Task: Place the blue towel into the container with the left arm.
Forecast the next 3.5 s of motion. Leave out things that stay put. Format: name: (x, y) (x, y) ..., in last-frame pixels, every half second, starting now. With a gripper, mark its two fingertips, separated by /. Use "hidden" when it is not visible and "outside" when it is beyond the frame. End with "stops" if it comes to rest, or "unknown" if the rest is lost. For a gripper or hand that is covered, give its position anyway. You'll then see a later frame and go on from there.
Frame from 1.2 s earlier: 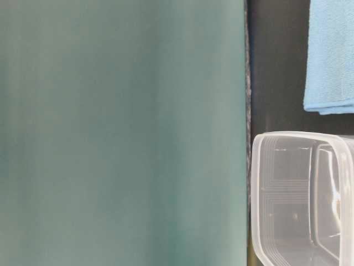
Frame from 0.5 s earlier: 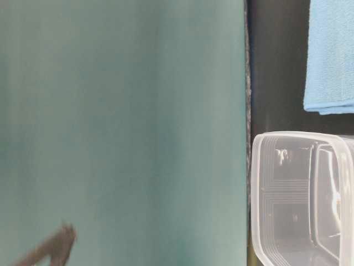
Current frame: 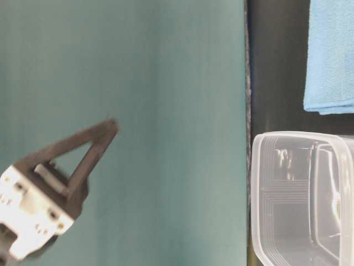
blue towel: (331, 57) (332, 56) (332, 56) (325, 56) (254, 77) (97, 164) (191, 196) (276, 209)
robot gripper: (117, 122)/(113, 120) (201, 85)/(199, 82) (286, 48)/(285, 43) (339, 21)/(338, 16) (237, 53)/(231, 53) (77, 160)/(74, 159) (176, 203)/(172, 200) (222, 216)/(207, 203)

